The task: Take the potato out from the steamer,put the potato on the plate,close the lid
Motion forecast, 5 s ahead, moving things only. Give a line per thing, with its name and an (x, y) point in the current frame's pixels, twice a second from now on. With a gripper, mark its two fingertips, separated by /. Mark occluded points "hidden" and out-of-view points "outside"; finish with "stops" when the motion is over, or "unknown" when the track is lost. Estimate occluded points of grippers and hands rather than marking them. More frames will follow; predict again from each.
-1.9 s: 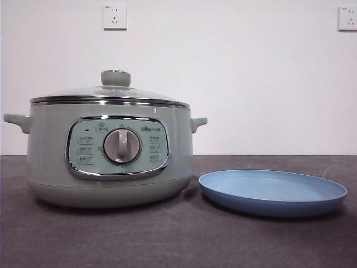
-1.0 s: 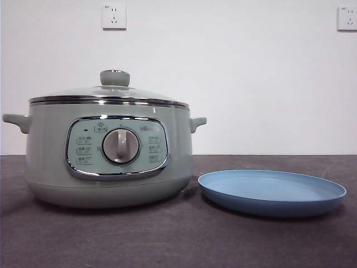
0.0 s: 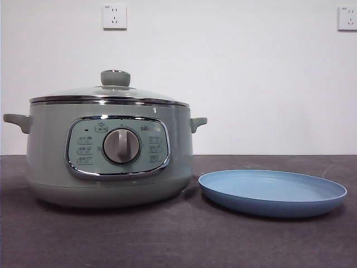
glass lid with knob: (110, 94) (110, 94) (110, 94) (110, 94) (110, 94) (110, 94) (109, 81) (113, 30) hidden hidden hidden
left gripper: outside outside outside outside (100, 79)/(137, 67) (101, 87)/(133, 81) (103, 66)/(130, 67) (102, 13)/(129, 11) outside outside outside

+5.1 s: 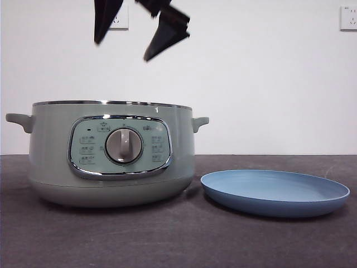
glass lid with knob: hidden hidden hidden hidden (73, 4) (73, 4) (73, 4) (73, 2) (80, 21) (110, 61) (110, 78)
orange-brown potato: hidden hidden hidden (243, 13) (277, 76) (278, 159) (286, 179) (294, 177) (297, 179) (302, 180) (302, 180)
left gripper: outside outside outside outside outside outside outside outside outside (104, 43)/(130, 43) (106, 62)/(131, 61)
right gripper: (97, 44)/(146, 61) (96, 111)/(136, 118) (103, 137)/(127, 140) outside (257, 73)/(289, 62) (257, 155)/(289, 147) (259, 152)/(295, 150) (253, 91)/(299, 99) outside outside outside

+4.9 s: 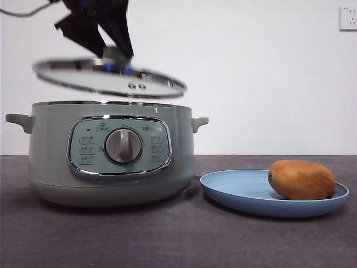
glass lid with knob: (110, 76) (113, 94) stops
left gripper: (105, 59)/(131, 58) (108, 84)/(134, 82) (112, 72)/(136, 67) outside outside outside outside outside outside outside outside

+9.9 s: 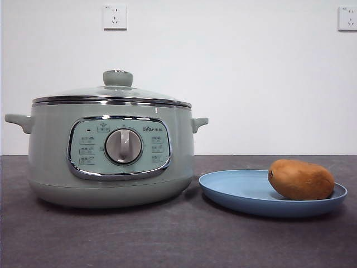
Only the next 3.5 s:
glass lid with knob: (113, 94) (113, 94) (113, 94) (113, 94) (113, 94) (113, 94) (120, 95) (123, 95)
orange-brown potato: (302, 180) (302, 180) (302, 180) (302, 180) (302, 180) (302, 180) (307, 180) (310, 180)

